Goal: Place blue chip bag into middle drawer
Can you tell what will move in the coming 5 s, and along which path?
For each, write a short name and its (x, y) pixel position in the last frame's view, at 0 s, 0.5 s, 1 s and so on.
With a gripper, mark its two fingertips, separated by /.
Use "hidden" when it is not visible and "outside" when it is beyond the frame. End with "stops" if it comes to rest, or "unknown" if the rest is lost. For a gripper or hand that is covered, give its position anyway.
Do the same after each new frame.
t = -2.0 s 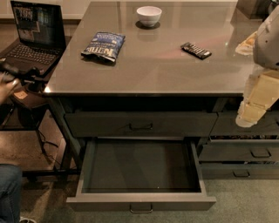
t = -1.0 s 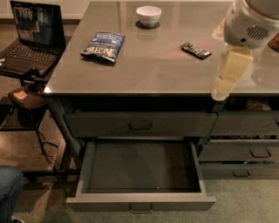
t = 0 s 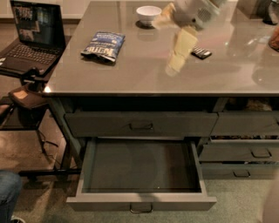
robot gripper: (170, 73)/(154, 24) (163, 59)/(150, 15) (156, 45)/(145, 6) (150, 34)/(141, 0) (147, 30)/(141, 0) (136, 32)/(140, 6) (128, 32)/(136, 10) (125, 41)/(135, 16) (123, 55)/(133, 27) (119, 60)/(127, 32) (113, 62)/(120, 35)

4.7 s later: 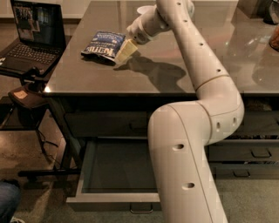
blue chip bag: (104, 47) (102, 46) (101, 46) (98, 46) (98, 44) (109, 35) (139, 13) (147, 7) (147, 9) hidden hidden
robot gripper: (117, 61)/(125, 34) (111, 62)/(118, 36) (105, 64)/(111, 38) (100, 64)/(105, 44) (104, 56)/(105, 45) (117, 41)/(117, 34) (145, 17)/(146, 10) (152, 7)/(154, 2) (153, 9)/(155, 4) outside outside

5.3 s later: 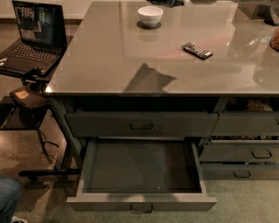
blue chip bag: (165, 1) (192, 3) (195, 17) (186, 37) (177, 57) (182, 80) (183, 88) (191, 108) (198, 127) (191, 137) (182, 149)
robot gripper: outside (204, 2)/(207, 0) (200, 17)/(202, 13) (193, 40)/(196, 34) (186, 62)/(190, 54) (185, 92)/(191, 85) (185, 102)/(191, 96) (194, 119)/(199, 114) (204, 136)/(208, 132) (197, 145)/(201, 141) (188, 156)/(191, 152)

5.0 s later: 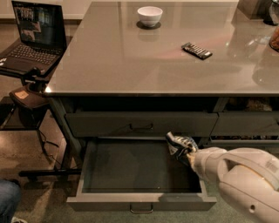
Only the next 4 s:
blue chip bag: (182, 149) (180, 149) (175, 148) (168, 146) (162, 151) (156, 158) (154, 161) (151, 165) (147, 170)
robot gripper: (188, 156)/(191, 152) (186, 156)/(190, 152) (180, 155)/(184, 151) (172, 154)/(175, 150) (165, 158)/(168, 154) (159, 164)/(162, 160) (157, 166)/(160, 162) (153, 167)/(160, 162) (150, 168)/(160, 162)

